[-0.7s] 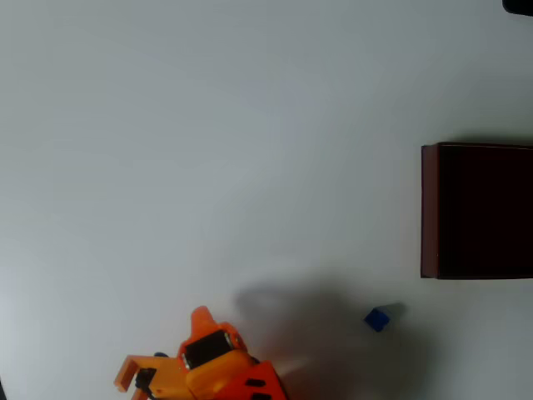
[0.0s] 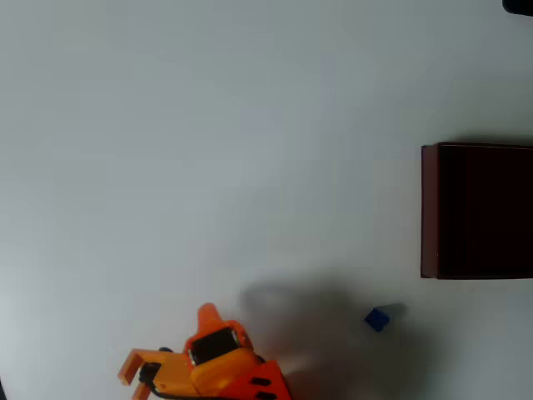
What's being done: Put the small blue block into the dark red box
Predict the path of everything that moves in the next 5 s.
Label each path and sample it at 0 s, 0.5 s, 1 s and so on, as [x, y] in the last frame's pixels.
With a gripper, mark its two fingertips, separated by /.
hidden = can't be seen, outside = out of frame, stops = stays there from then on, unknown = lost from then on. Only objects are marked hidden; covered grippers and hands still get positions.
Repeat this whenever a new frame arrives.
orange robot gripper: [209, 304]/[203, 308] [253, 294]/[248, 299] [297, 284]/[293, 290] [386, 318]/[370, 319] [400, 332]/[373, 322] [403, 326]/[373, 312] [400, 329]/[371, 314] [396, 328]/[370, 315] [391, 325]/[368, 315] [386, 322]/[367, 315] [395, 298]/[378, 297]

